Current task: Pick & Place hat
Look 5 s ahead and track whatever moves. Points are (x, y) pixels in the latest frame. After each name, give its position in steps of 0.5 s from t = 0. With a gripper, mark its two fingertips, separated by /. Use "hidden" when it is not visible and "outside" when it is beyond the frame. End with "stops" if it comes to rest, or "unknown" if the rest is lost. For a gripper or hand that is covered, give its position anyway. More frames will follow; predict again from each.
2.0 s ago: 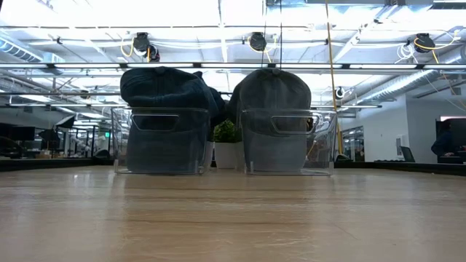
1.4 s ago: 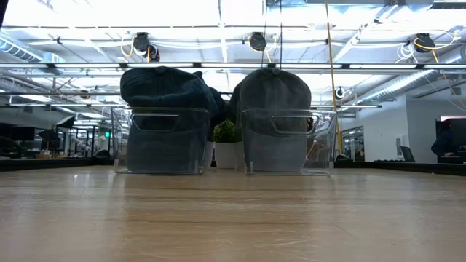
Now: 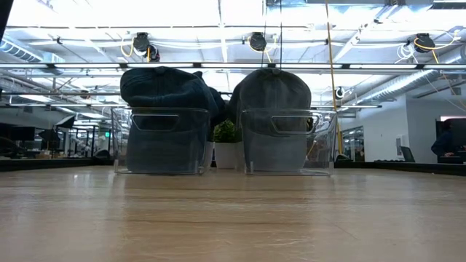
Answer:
grey baseball cap: hidden hidden hidden hidden hidden hidden (294, 4) (287, 22) (274, 51) (276, 75) (280, 105)
robot's right gripper: outside outside outside outside outside outside outside outside (266, 0)/outside (272, 29)/(271, 28) (273, 60)/(273, 59)

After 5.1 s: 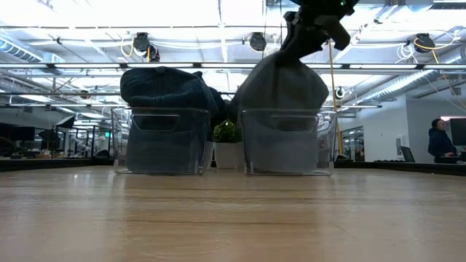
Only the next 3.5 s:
robot's right gripper: (275, 65)/(274, 64) (274, 77)/(272, 74) (280, 51)/(275, 47) outside outside outside outside (347, 5)/(342, 25)

